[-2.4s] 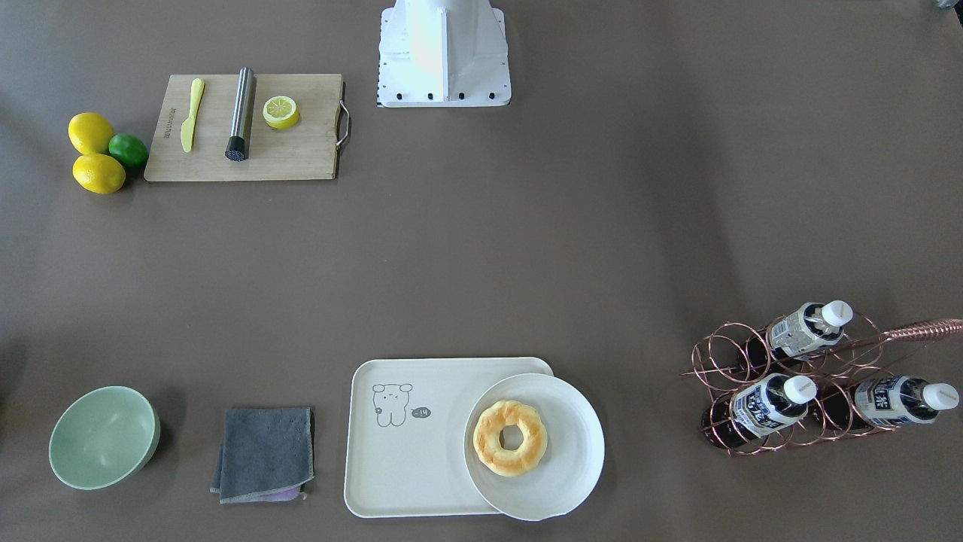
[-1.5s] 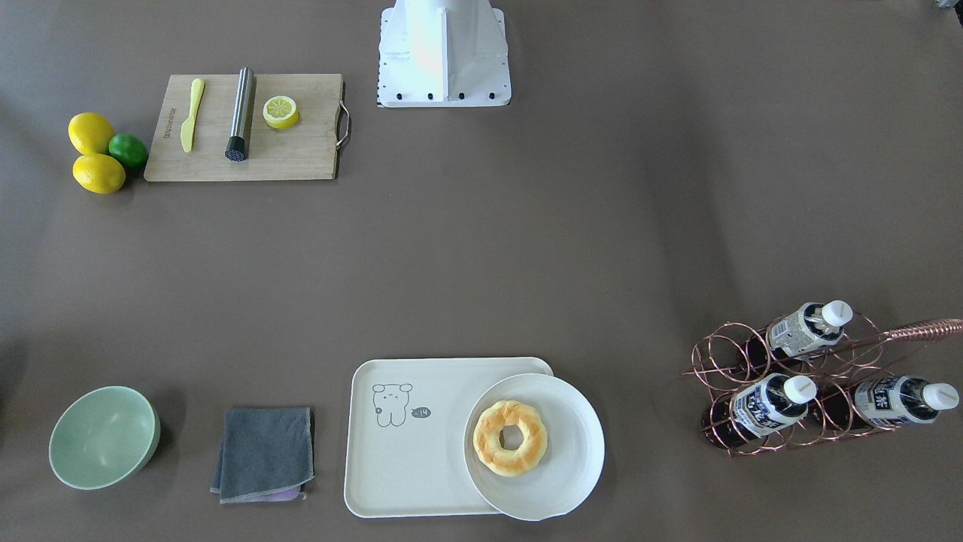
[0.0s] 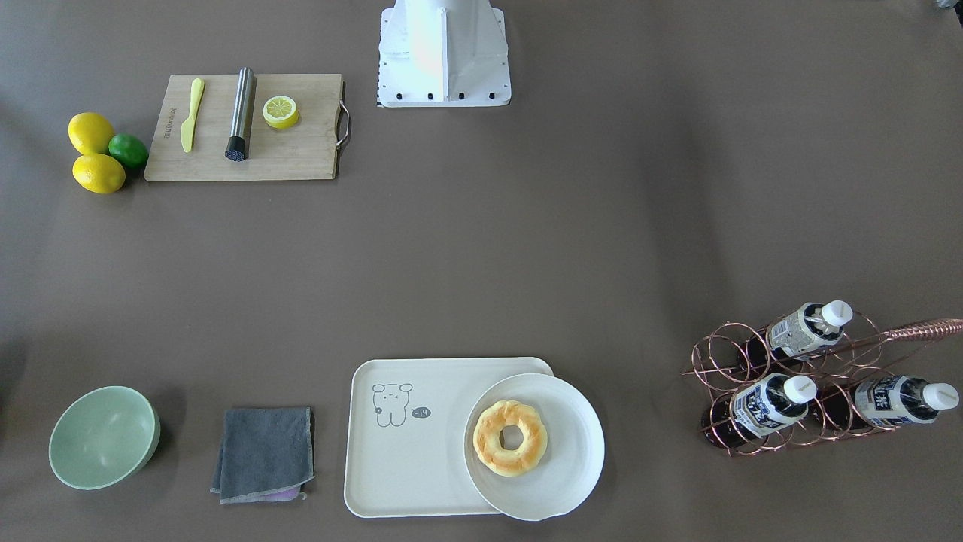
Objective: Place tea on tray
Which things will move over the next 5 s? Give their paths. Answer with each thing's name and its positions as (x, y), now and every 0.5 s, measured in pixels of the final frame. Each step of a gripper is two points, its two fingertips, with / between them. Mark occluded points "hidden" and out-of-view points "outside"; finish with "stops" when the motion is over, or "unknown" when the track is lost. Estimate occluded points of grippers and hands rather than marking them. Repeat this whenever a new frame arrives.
tea bottle with white cap: (788, 337) (788, 337) (788, 337) (788, 337) (788, 337) (788, 337) (788, 337) (788, 337) (788, 337) (798, 336) (811, 333)
robot's left gripper: outside outside outside outside/(912, 232) (913, 271)/(848, 264) (875, 296)/(809, 293) (870, 307)/(806, 305) (867, 314)/(809, 312) (864, 321)/(809, 318) (849, 323)/(818, 322) (871, 323)/(846, 321)

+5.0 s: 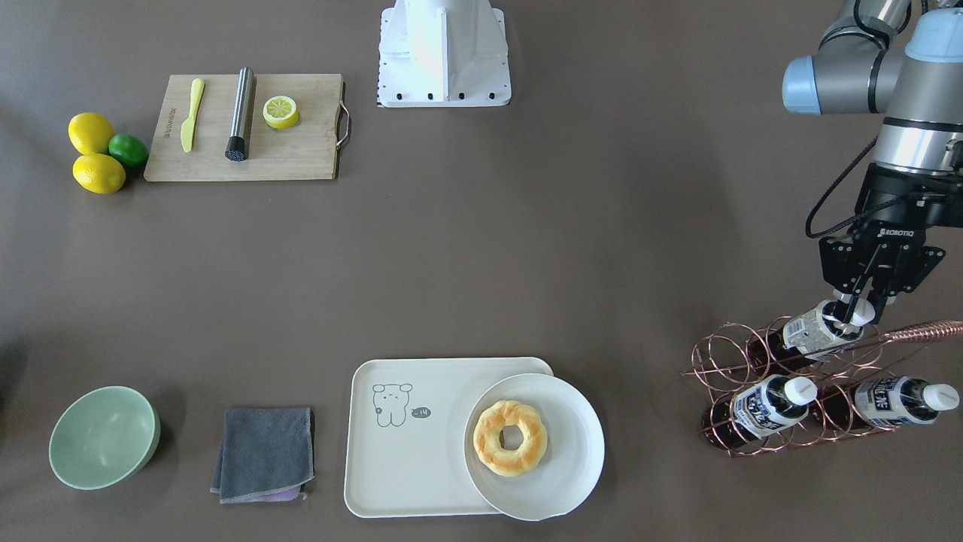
tea bottle with white cap: (808, 334) (864, 312) (829, 293) (719, 270) (595, 245) (472, 221) (451, 215) stops
robot's left gripper: (868, 323)/(844, 321) (945, 294)/(915, 291) (922, 268)/(891, 264) (732, 269)/(704, 262) (529, 218)/(505, 210) (466, 186)/(445, 179) (450, 181)/(430, 174) (449, 181)/(429, 174) (468, 176)/(415, 160) (515, 170)/(451, 147) (669, 182)/(604, 163)

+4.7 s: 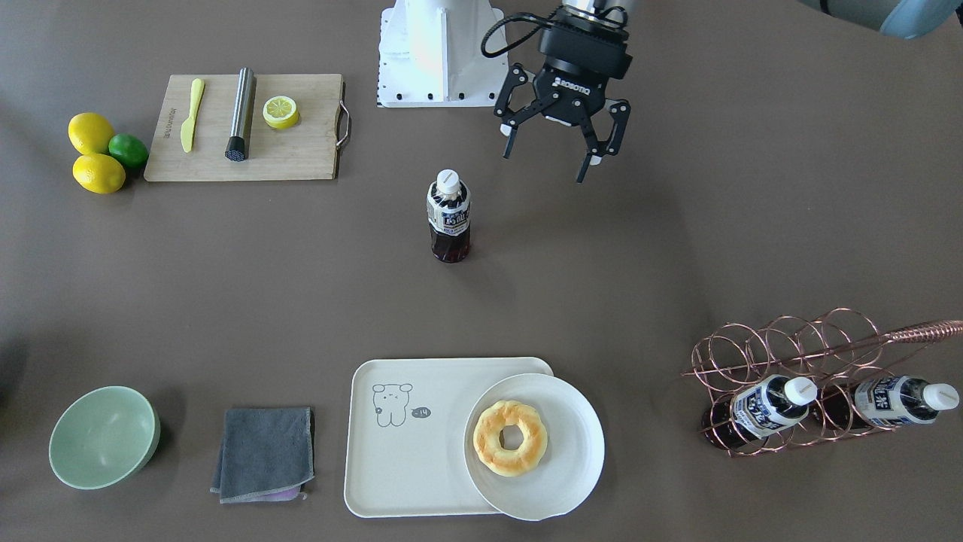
robot's left gripper: (575, 178)/(509, 155) (743, 180)/(678, 163) outside/(892, 146) outside outside stops
robot's right gripper: outside (1, 206)/outside (200, 200)/(135, 221) (395, 159)/(325, 166) (477, 158)/(412, 160) (490, 177)/(431, 178) (488, 198)/(435, 200) (476, 198)/(425, 201) (468, 197)/(423, 199) (468, 195)/(426, 197) (458, 195)/(437, 196)

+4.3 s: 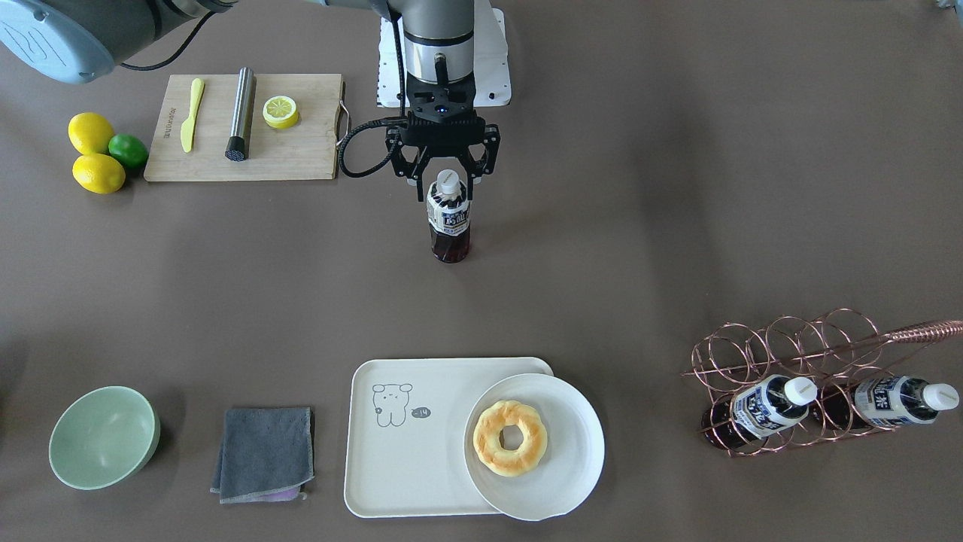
tea bottle with white cap: (448, 218) (442, 224) (436, 230) (424, 261) (400, 351) (385, 404) (381, 409) stops
robot's right gripper: (468, 196)/(424, 198) (463, 196)/(431, 197) (460, 190)/(438, 191) (428, 226)/(403, 227) (406, 340)/(378, 340) (384, 407)/(356, 407) (377, 414)/(351, 414) (382, 411)/(353, 413) (406, 403)/(333, 407) (330, 400)/(247, 401) (114, 347)/(30, 353)

